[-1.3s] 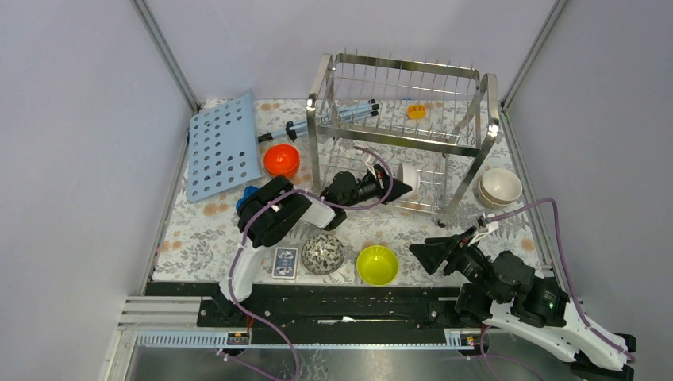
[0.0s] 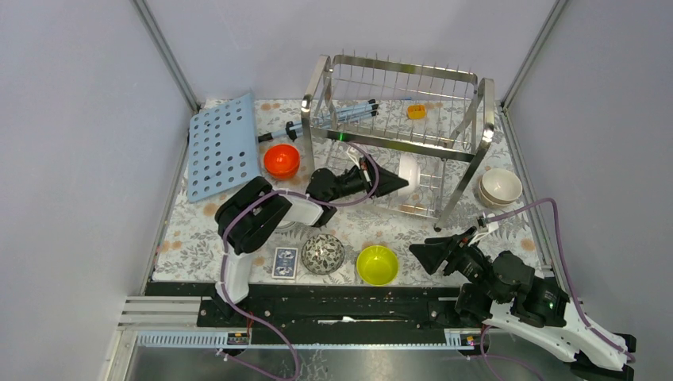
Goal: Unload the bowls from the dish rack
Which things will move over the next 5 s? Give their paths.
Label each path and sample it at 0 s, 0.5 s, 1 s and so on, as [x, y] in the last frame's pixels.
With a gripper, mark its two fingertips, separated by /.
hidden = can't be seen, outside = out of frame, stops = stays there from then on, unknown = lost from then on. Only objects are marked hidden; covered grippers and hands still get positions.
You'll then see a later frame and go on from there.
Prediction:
white bowl: [408, 175] [395, 194] [381, 211] [363, 223] [345, 233] [331, 244] [342, 250] [366, 248] [387, 247] [404, 248] [422, 249]
robot's left gripper: [409, 181]/[409, 181] [405, 217]/[405, 217] [385, 239]/[385, 239] [342, 232]/[342, 232] [320, 239]/[320, 239] [327, 266]/[327, 266] [335, 273]/[335, 274] [350, 250]/[340, 286] [331, 222]/[348, 258] [316, 232]/[346, 249] [306, 235]/[338, 244]
robot's right gripper: [410, 245]/[425, 239] [421, 240]/[435, 233] [413, 239]/[431, 231] [389, 239]/[410, 230] [375, 234]/[398, 227] [353, 230]/[376, 221] [357, 243]/[368, 237] [376, 239]/[376, 239] [432, 239]/[432, 239] [442, 254]/[442, 254] [445, 259]/[445, 259]

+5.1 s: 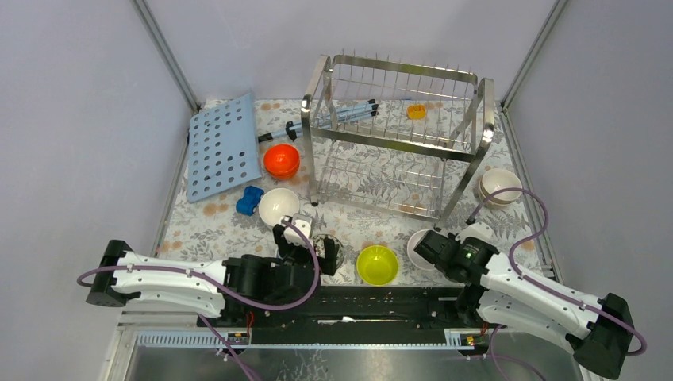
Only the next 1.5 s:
robot's left gripper: [305, 235]/[337, 244] [305, 236]/[338, 245] [307, 238]/[340, 247] [322, 238]/[356, 243]
robot's right gripper: [445, 260]/[445, 260] [441, 257]/[444, 260] [433, 254]/[446, 264] [404, 238]/[430, 245]

